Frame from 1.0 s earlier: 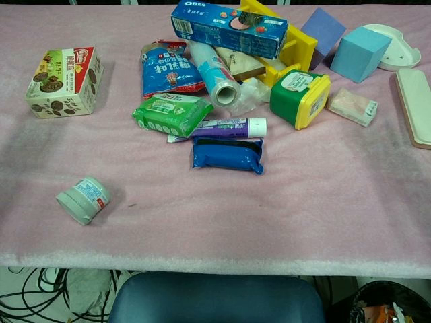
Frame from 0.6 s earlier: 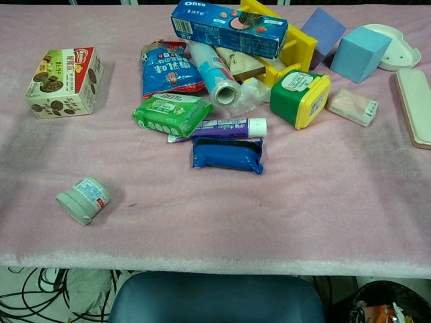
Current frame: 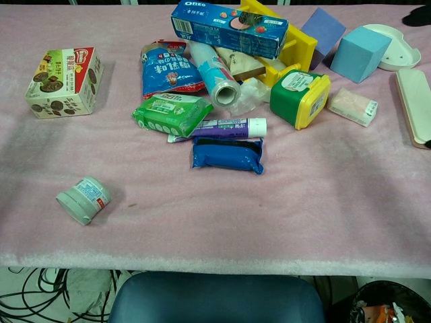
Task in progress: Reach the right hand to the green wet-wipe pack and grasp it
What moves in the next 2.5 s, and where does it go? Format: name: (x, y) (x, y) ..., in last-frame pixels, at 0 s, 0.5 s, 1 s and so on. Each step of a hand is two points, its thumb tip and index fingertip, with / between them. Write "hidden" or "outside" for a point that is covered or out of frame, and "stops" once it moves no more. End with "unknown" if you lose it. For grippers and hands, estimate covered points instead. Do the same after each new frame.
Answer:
green wet-wipe pack: (172, 114) (172, 114) (172, 114) (171, 114) (164, 108) (222, 32)
blue and red snack bag: (170, 70) (170, 70) (170, 70) (170, 69) (167, 77) (170, 84)
purple toothpaste tube: (218, 129) (218, 129) (218, 129) (218, 130) (203, 136) (203, 140)
right robot hand: (426, 144)/(403, 21) (268, 139)/(223, 33) (192, 137)/(145, 58) (183, 145)/(154, 90) (163, 122)/(151, 88) (230, 37)/(210, 19)

